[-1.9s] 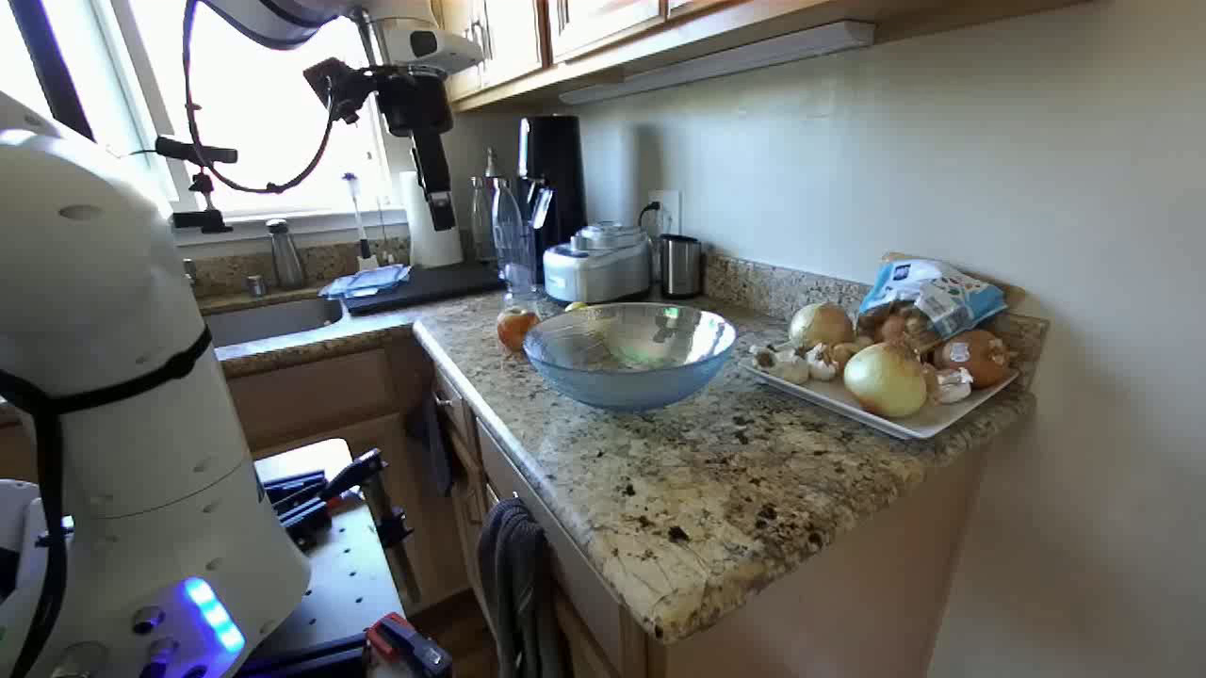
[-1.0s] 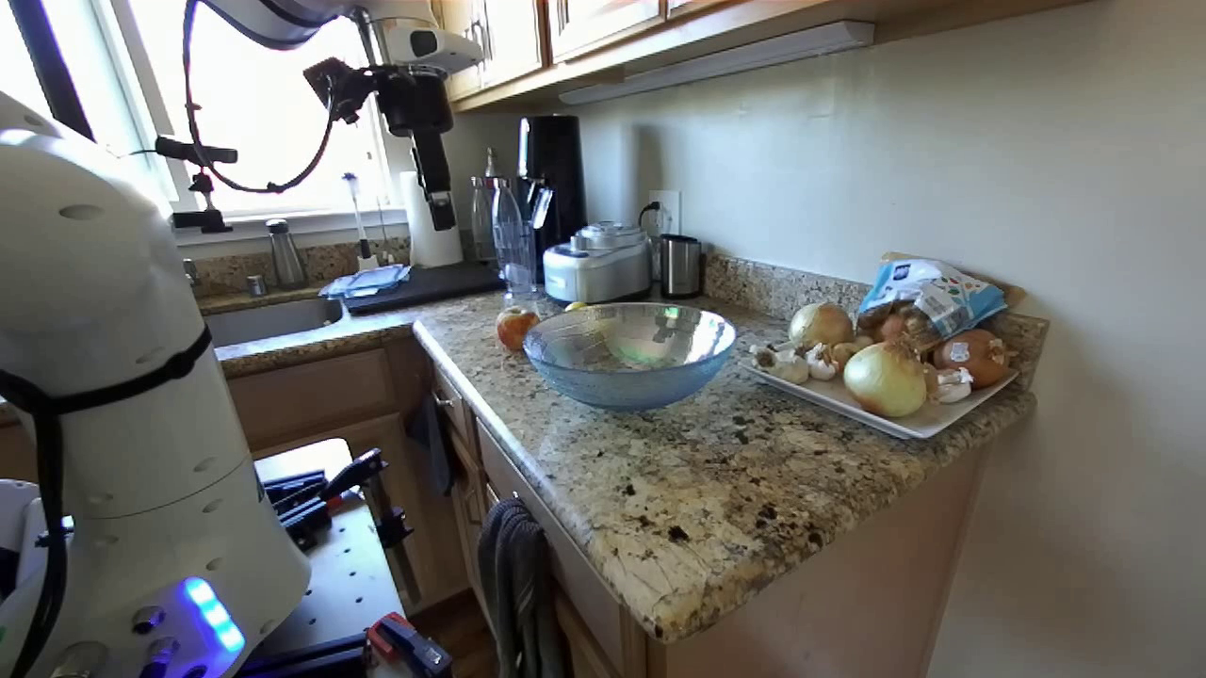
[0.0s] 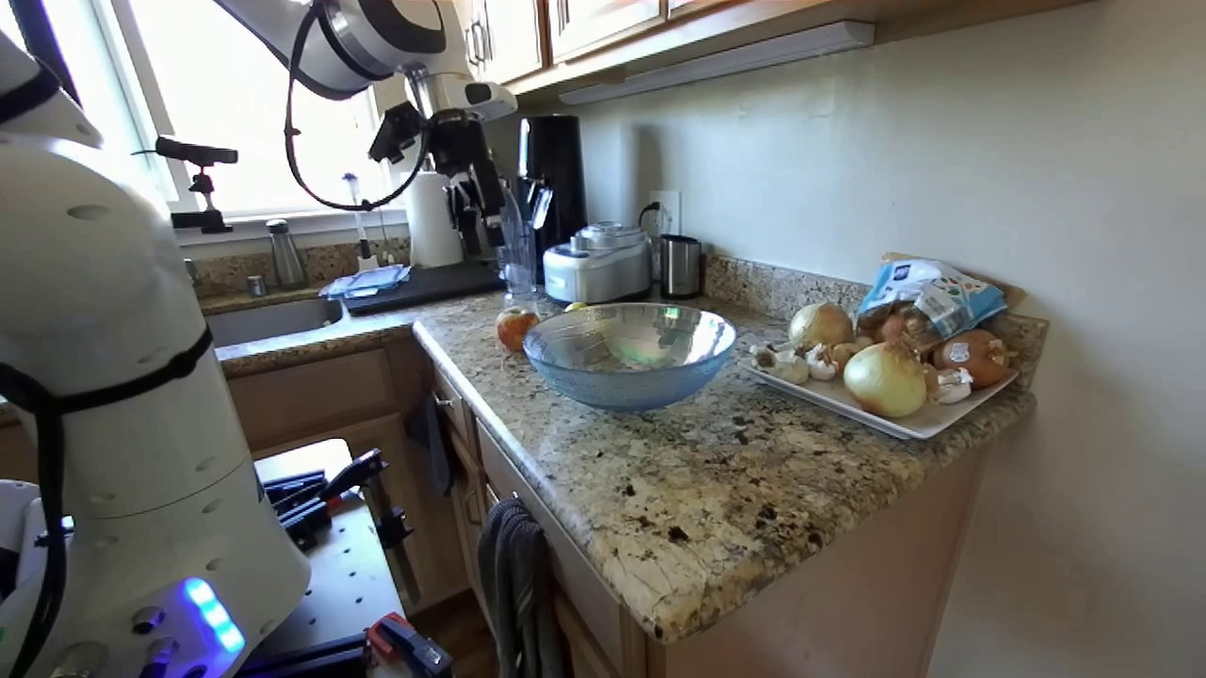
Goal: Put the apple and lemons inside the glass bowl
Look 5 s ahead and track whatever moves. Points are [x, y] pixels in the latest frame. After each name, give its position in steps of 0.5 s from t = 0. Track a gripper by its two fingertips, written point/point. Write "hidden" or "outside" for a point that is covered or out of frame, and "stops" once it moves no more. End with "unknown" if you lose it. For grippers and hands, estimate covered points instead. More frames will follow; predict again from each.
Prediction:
gripper: [499, 245]/[478, 253] [514, 259]/[484, 261] [507, 269]/[474, 269] [510, 270]/[473, 271] [527, 282]/[482, 287] [538, 304]/[493, 309] [538, 307]/[493, 312] [536, 311]/[491, 317] [538, 315]/[493, 322] [542, 331]/[496, 336] [541, 334]/[499, 338]

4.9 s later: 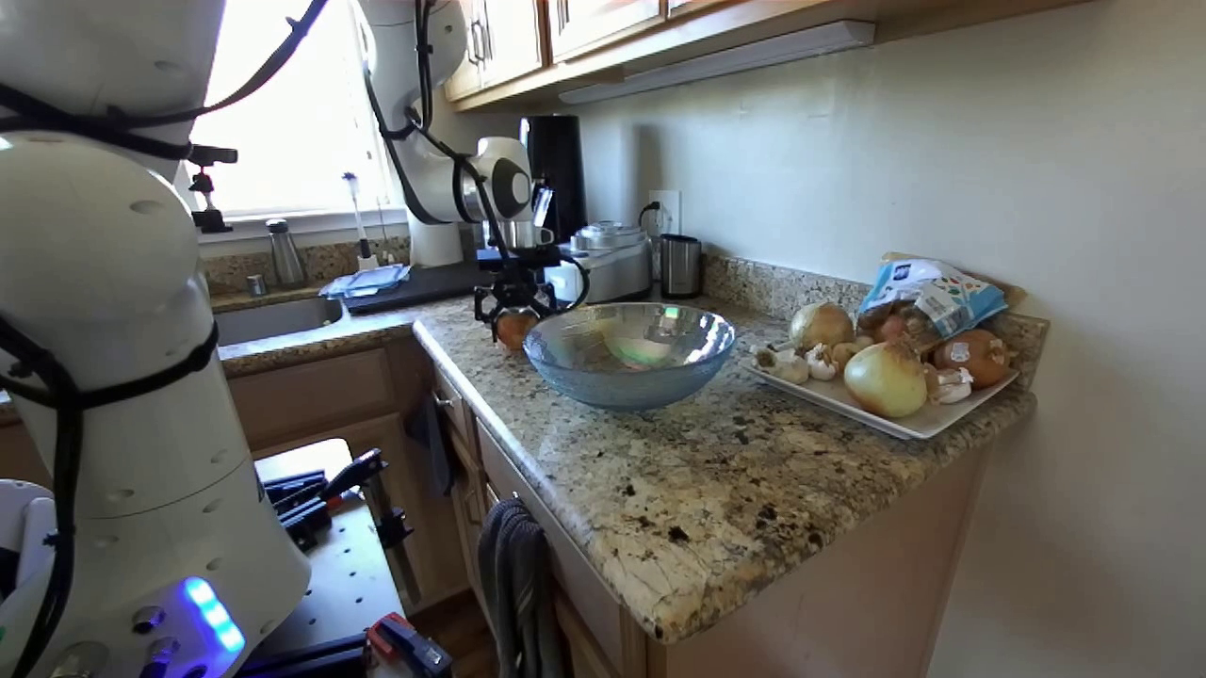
red apple: [516, 330] [520, 306] [523, 272] [536, 248] [547, 247] [571, 259] [596, 273] [613, 306] [626, 346] [635, 360] [638, 360]
gripper: [541, 335]/[499, 340] [544, 316]/[503, 321] [550, 278]/[508, 285] [561, 256]/[520, 264] [574, 254]/[536, 263] [578, 258]/[541, 267] [622, 276]/[585, 282] [643, 333]/[607, 330] [653, 376]/[617, 368] [656, 356]/[617, 349] [641, 291]/[601, 293]

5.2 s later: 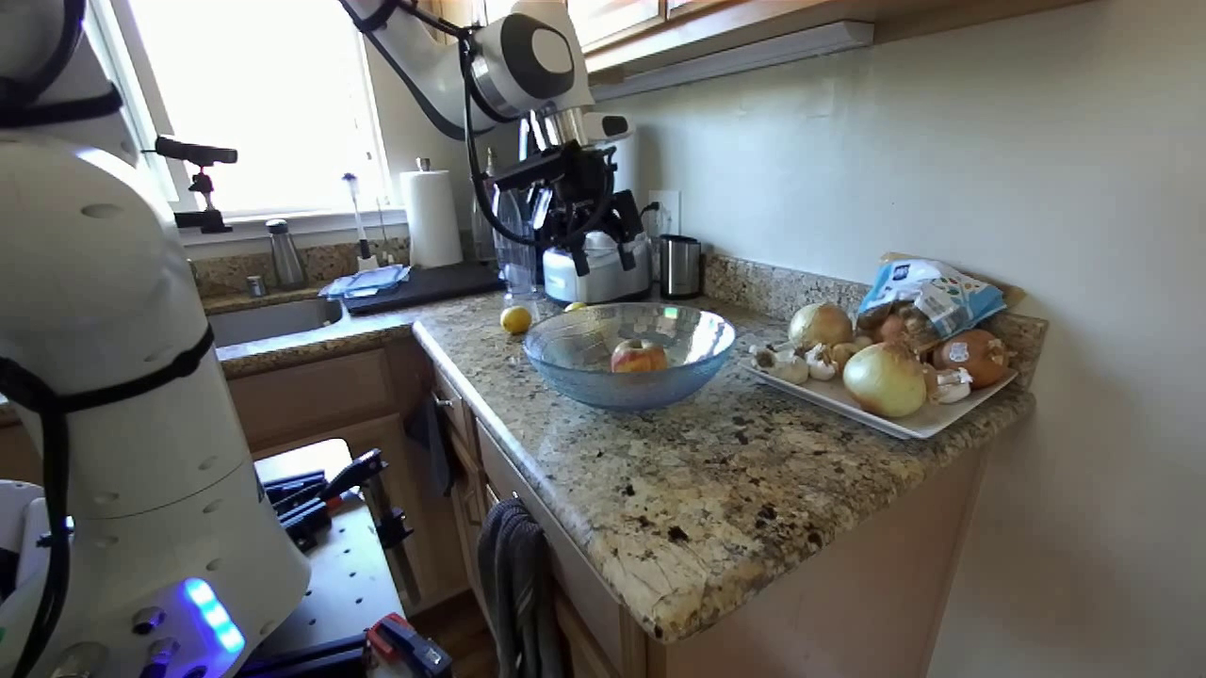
gripper: [630, 268]/[587, 274] [582, 256]/[540, 262] [556, 274]/[514, 278] [540, 282]/[499, 284] [528, 271]/[490, 272] [526, 272]/[488, 272] [517, 279]/[484, 274] [520, 301]/[491, 293] [529, 314]/[502, 304] [530, 323]/[504, 313] [525, 325]/[509, 318]

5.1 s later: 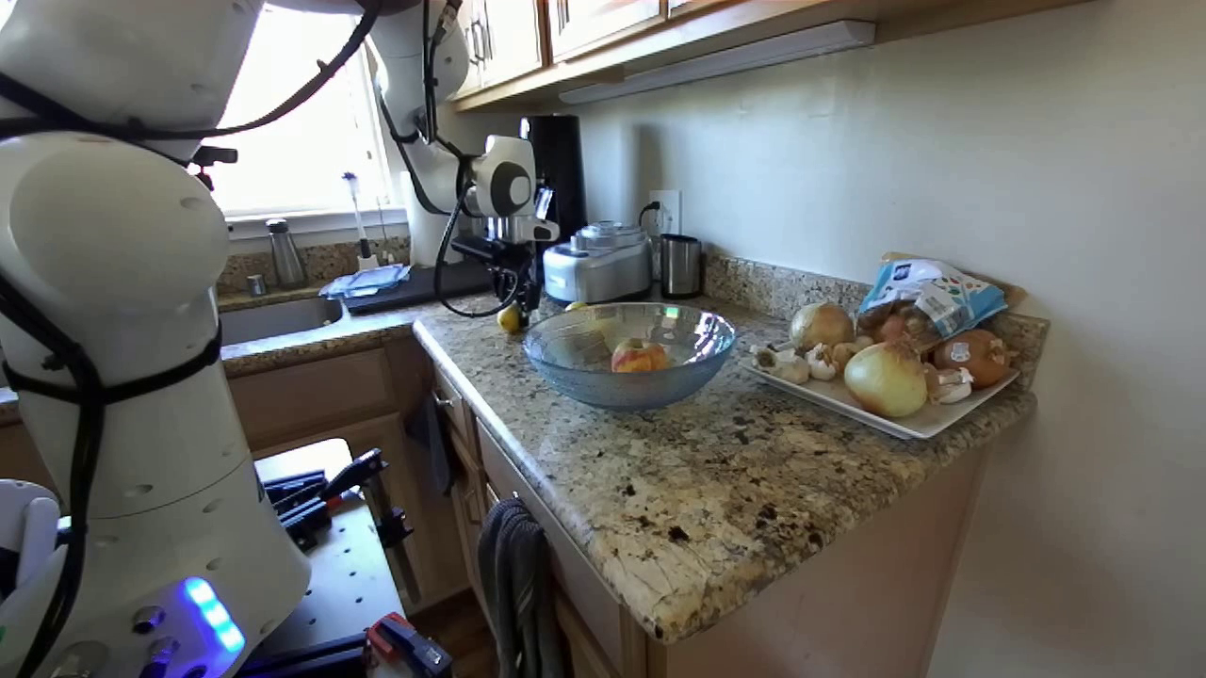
small yellow lemon: [513, 318] [508, 288] [526, 250] [541, 243] [567, 259] [594, 282] [622, 304] [632, 319] [640, 332] stops
gripper: [524, 325]/[509, 317] [519, 297]/[503, 289] [541, 260]/[524, 255] [563, 248]/[545, 245] [566, 252]/[548, 248] [618, 261]/[600, 258] [641, 307]/[627, 303] [647, 335]/[636, 328] [652, 330]/[633, 320] [626, 289]/[602, 278] [584, 264]/[556, 256]

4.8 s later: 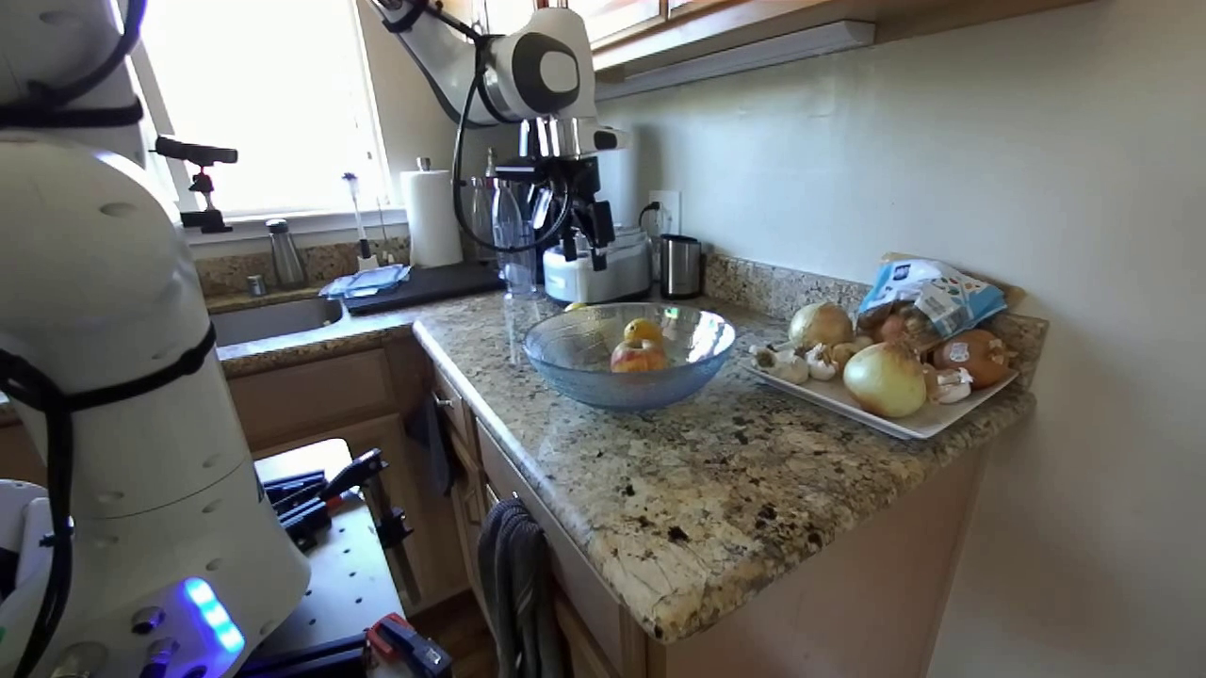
large yellow lemon: [560, 335] [560, 335] [560, 335] [560, 335] [560, 335] [560, 335] [560, 335] [560, 335] [564, 320] [576, 282] [587, 244]
gripper: [601, 268]/[574, 260] [556, 266]/[528, 259] [546, 291]/[527, 281] [561, 312]/[548, 302] [565, 328]/[554, 319] [563, 335]/[552, 327] [563, 343]/[551, 336] [565, 347]/[552, 340] [565, 350]/[556, 345] [565, 329]/[555, 323] [590, 259]/[578, 254]

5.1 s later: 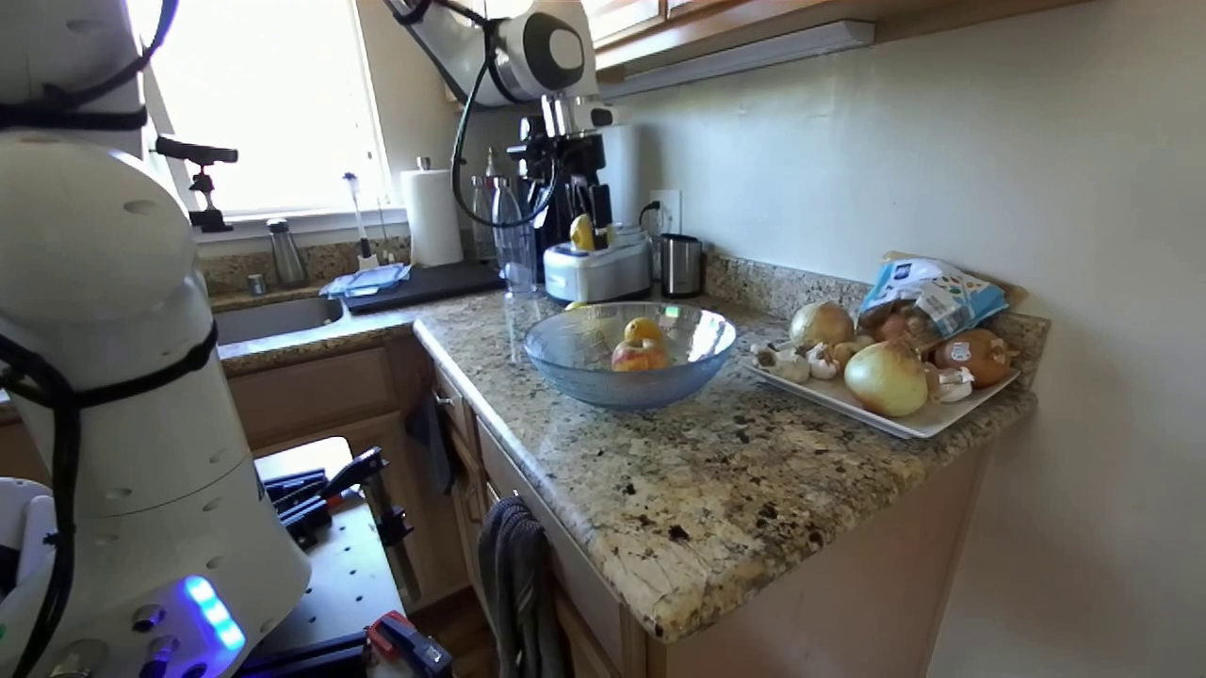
small yellow lemon: [643, 337] [643, 337] [643, 337] [642, 337] [628, 341] [618, 343] stops
large yellow lemon: [590, 234] [604, 268] [618, 303] [602, 317] [591, 355] [590, 365] stops
gripper: [601, 250]/[590, 245] [632, 275]/[623, 270] [626, 321]/[618, 315] [609, 333]/[601, 325] [609, 329]/[599, 318] [604, 289]/[589, 278] [576, 258]/[553, 251] [569, 272]/[533, 268] [596, 294]/[551, 298] [608, 303]/[564, 310] [617, 317]/[572, 325]

